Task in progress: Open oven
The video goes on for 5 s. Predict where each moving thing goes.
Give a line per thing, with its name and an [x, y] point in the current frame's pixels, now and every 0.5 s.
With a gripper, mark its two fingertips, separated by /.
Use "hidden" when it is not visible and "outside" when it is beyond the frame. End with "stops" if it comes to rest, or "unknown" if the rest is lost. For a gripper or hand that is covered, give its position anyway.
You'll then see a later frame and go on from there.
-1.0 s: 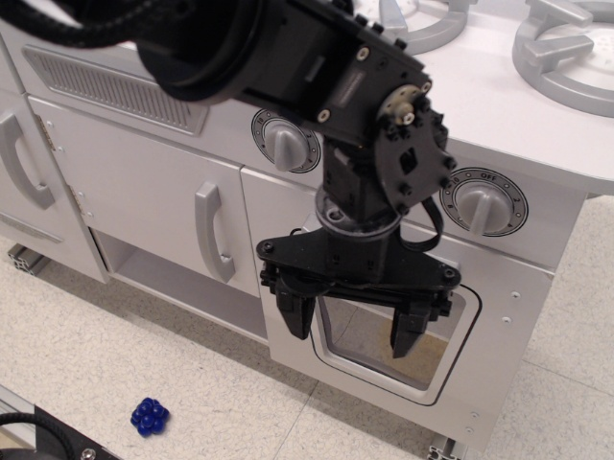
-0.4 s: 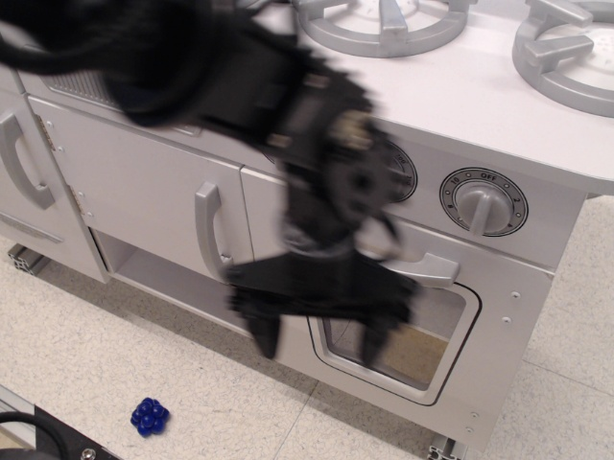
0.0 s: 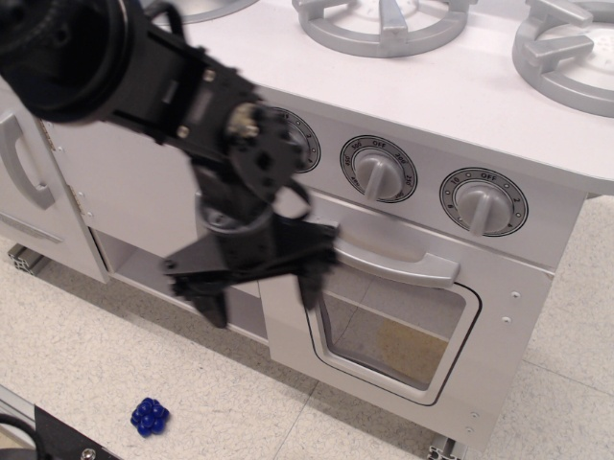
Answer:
white oven door with window and gray handle: [384, 312] [384, 312] [384, 312] [384, 312] [384, 312] [378, 345] [375, 373] [377, 379] [378, 386] [383, 393] [390, 405]
black robot gripper: [221, 327]/[311, 309] [236, 305]/[300, 262] [280, 295]/[330, 241] [298, 300]/[346, 244] [317, 306]/[363, 247] [286, 356]/[346, 306] [248, 410]/[331, 373] [250, 347]/[330, 316] [251, 285]/[328, 259] [269, 337]/[344, 308] [276, 395]/[355, 358]

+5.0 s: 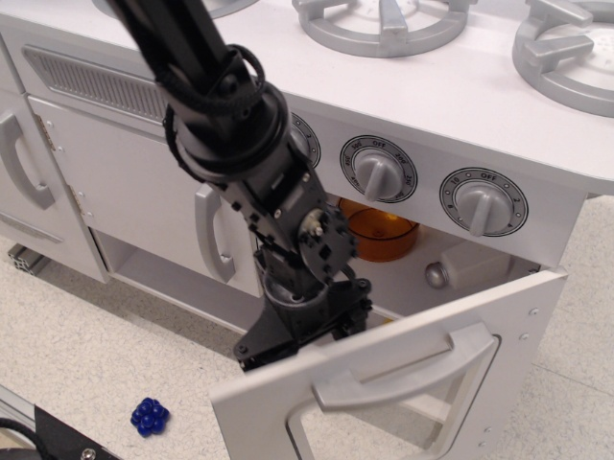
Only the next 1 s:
white oven door with window and gray handle: [390, 405] [439, 429] [487, 437]
black robot gripper: [276, 395]/[355, 358] [315, 441]/[381, 394] [369, 458]/[414, 425]

